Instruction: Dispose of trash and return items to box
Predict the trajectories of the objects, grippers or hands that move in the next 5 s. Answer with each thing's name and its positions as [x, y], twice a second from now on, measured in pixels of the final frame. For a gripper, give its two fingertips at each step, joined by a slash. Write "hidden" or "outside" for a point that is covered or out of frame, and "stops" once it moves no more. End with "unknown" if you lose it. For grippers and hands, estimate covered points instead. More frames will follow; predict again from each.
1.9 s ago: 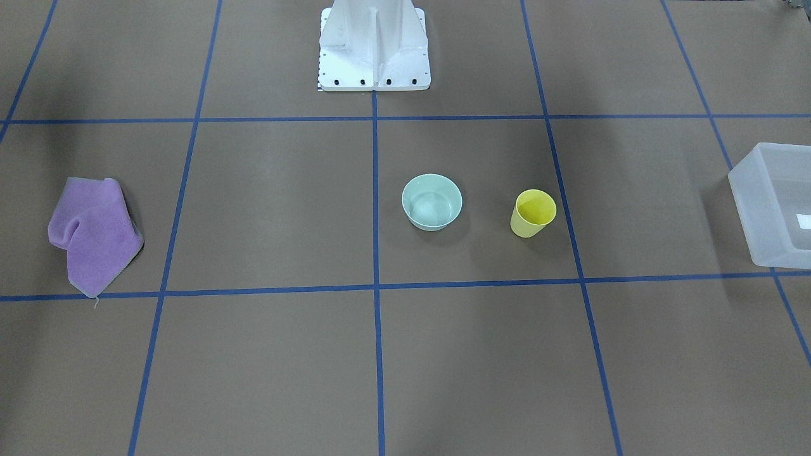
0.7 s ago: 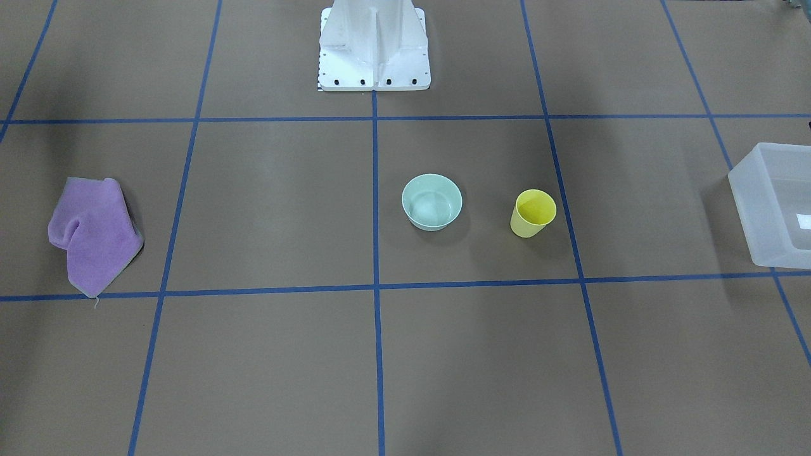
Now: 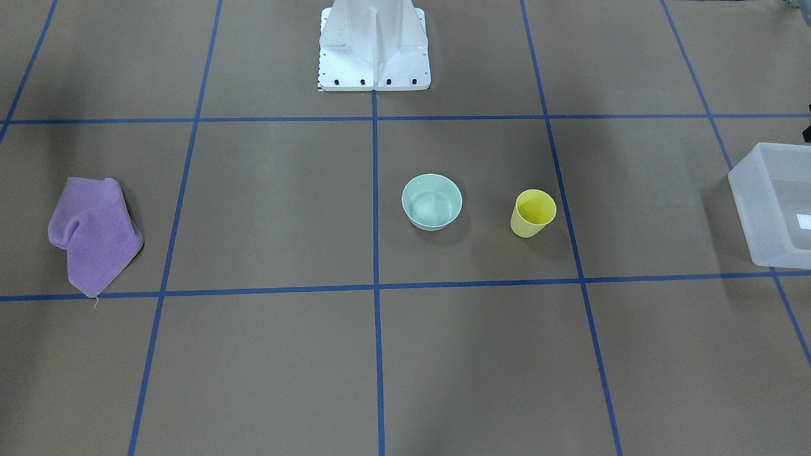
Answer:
yellow cup: [533, 213] [533, 213] [533, 213] [533, 213] [533, 213] [533, 213] [586, 207] [648, 201] [710, 195] hidden hidden
robot's left gripper: outside/[806, 141] [749, 174]/[697, 168] [642, 185]/[593, 182] [601, 209]/[556, 208] [581, 216]/[540, 214] [568, 211]/[532, 210] [545, 209]/[543, 209] [594, 204]/[592, 203] [732, 198]/[730, 198] outside outside
robot's right gripper: outside outside outside outside outside outside outside outside [39, 207]/outside [61, 207]/[10, 216] [71, 206]/[21, 214]

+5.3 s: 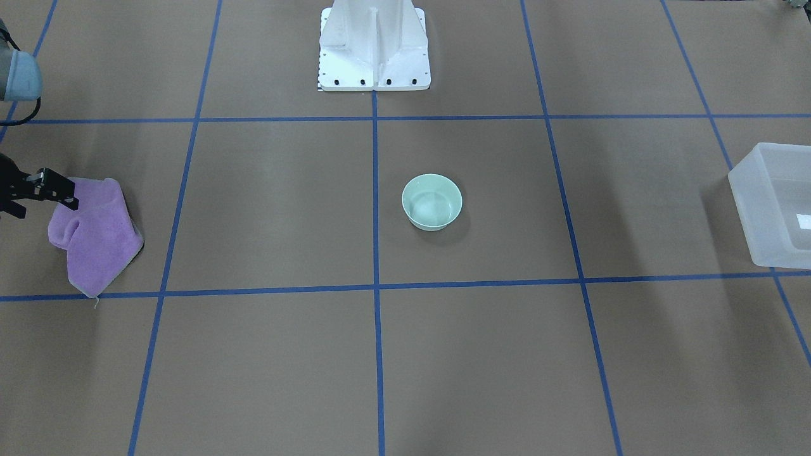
robot's left gripper: outside outside outside outside outside outside/[805, 222] [732, 219]/[691, 222] [595, 211]/[554, 219] [515, 200]/[475, 209] [479, 198]/[440, 206] [464, 199]/[441, 204]
robot's right gripper: [75, 205]/[25, 214] [81, 206]/[31, 215] [92, 217]/[42, 225] [103, 223]/[54, 229] [110, 220]/[64, 225] [97, 222]/[83, 223] [48, 220]/[46, 220] outside outside outside outside

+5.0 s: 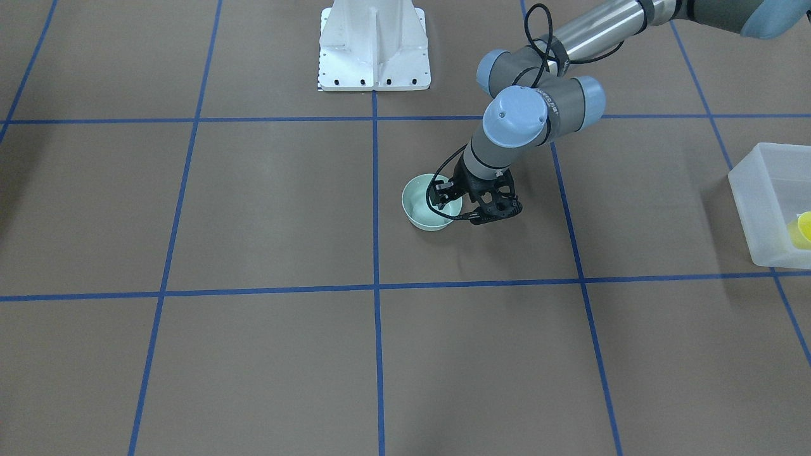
mint green bowl: [432, 201] [453, 201] [531, 199] [652, 194] [773, 189] hidden hidden hidden hidden hidden hidden
robot's left gripper: [464, 199]/[441, 204] [470, 195]/[469, 196] [521, 195]/[520, 195] [653, 198]/[653, 198] outside outside outside outside outside outside outside/[771, 169]

